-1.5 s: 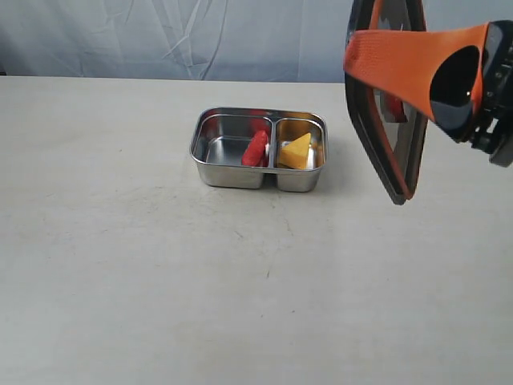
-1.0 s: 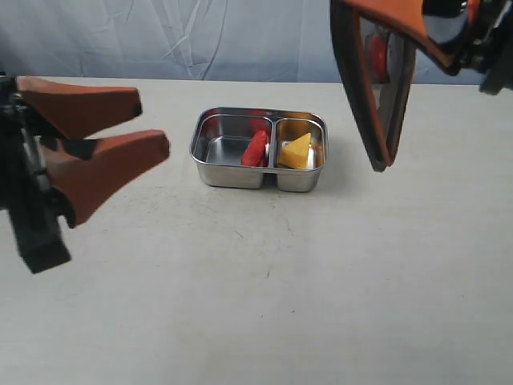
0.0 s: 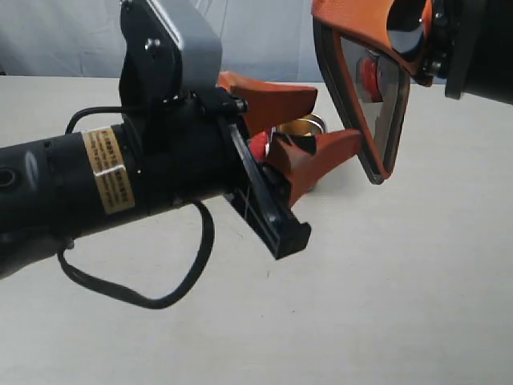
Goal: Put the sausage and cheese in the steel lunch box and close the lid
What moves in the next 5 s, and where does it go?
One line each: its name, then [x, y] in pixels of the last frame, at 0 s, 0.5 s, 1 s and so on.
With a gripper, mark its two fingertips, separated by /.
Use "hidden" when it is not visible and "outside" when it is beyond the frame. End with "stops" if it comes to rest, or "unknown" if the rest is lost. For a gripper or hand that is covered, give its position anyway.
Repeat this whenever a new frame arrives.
dark translucent lid with orange valve: [364, 84] [367, 84] [370, 83] [332, 84] [294, 85] [256, 86] [256, 94] [265, 94] [264, 91] [264, 90] [264, 95]
robot's left gripper: [321, 99]/[365, 142] [353, 94]/[398, 122] [357, 101]/[371, 114] [233, 69]/[244, 81] [187, 88]/[195, 101] [192, 95]/[198, 108] [192, 93]/[197, 106] [205, 99]/[210, 112] [205, 101]/[210, 114] [204, 112]/[209, 124] [205, 136]/[214, 154]
robot's right gripper: outside/[322, 3] outside/[312, 7] [306, 7]/[309, 10] [328, 71]/[355, 95] [298, 89]/[317, 124] [283, 97]/[302, 126] [304, 85]/[319, 117] [289, 75]/[304, 108] [253, 89]/[267, 115] [260, 95]/[266, 106] [256, 116]/[264, 126]

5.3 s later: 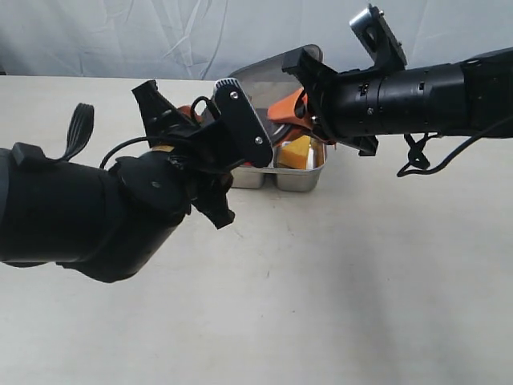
dark translucent lid with orange valve: [263, 99] [265, 98] [268, 97] [265, 104] [259, 118] [260, 124] [262, 129] [263, 134] [265, 138] stops
robot's left gripper: [196, 124]/[217, 160] [133, 109]/[166, 140] [63, 63]/[107, 77] [82, 70]/[124, 83] [90, 74]/[131, 87] [90, 74]/[132, 87] [90, 74]/[132, 87] [90, 74]/[132, 87] [90, 74]/[132, 87] [95, 77]/[135, 90] [105, 98]/[144, 112]
robot's right gripper: [269, 113]/[276, 120] [290, 99]/[296, 106] [294, 102]/[299, 109] [295, 108]/[299, 115] [294, 129]/[297, 135] [297, 136]/[300, 143] [298, 142]/[302, 149] [297, 144]/[312, 164] [302, 152]/[319, 172] [310, 151]/[329, 169] [315, 160]/[337, 174]

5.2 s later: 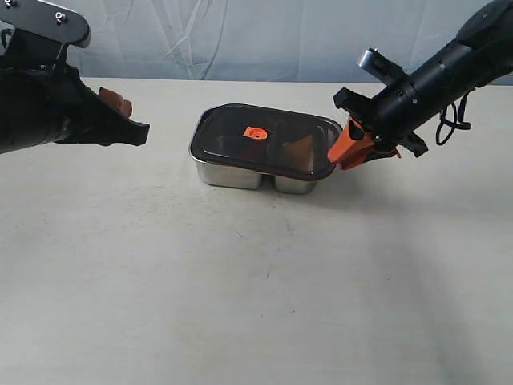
robot's left gripper: [92, 97]/[132, 110] [109, 111]/[132, 119] [116, 124]/[130, 130] [115, 123]/[129, 129] [134, 107]/[147, 114] [177, 111]/[188, 119] [172, 112]/[182, 121] [186, 143]/[195, 152] [196, 149]/[205, 158] [203, 156]/[212, 165] [193, 141]/[203, 150]
robot's right gripper: [330, 160]/[341, 166] [369, 143]/[369, 144] [361, 145]/[361, 145] [339, 131]/[339, 131] [346, 140]/[346, 140] [343, 138]/[343, 138] [349, 145]/[349, 145] [336, 134]/[336, 134] [332, 137]/[332, 137] stops

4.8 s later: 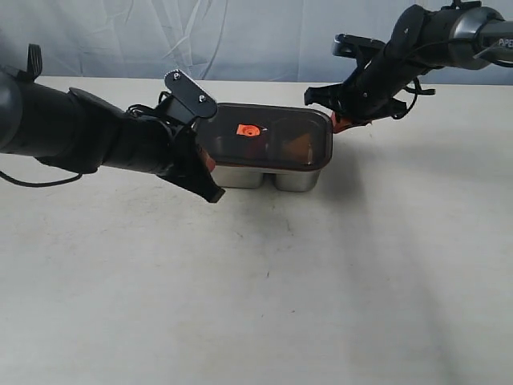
robot's left gripper: [204, 161]/[213, 169] [177, 116]/[196, 131] [213, 131]/[221, 139] [221, 161]/[228, 169] [196, 72]/[197, 73] [54, 53]/[54, 53] outside [3, 180]/[3, 180] outside stops
robot's right gripper: [331, 131]/[331, 131] [360, 129]/[360, 129] [295, 120]/[295, 120] [293, 146]/[293, 146] [319, 83]/[319, 83] [417, 120]/[417, 120] [449, 236]/[449, 236] [393, 211]/[393, 211] [286, 140]/[286, 140] [294, 162]/[294, 162] [295, 110]/[295, 110]

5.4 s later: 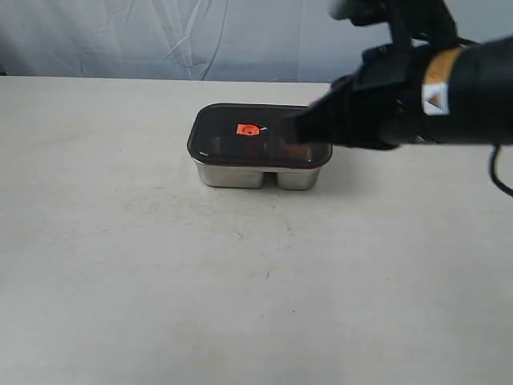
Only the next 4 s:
robot's left gripper: outside outside outside [4, 232]/[4, 232] [6, 234]/[6, 234] outside outside outside outside
robot's right gripper: [322, 113]/[322, 113] [443, 235]/[443, 235] [441, 239]/[441, 239] [441, 240]/[441, 240] [476, 219]/[476, 219] outside outside stops

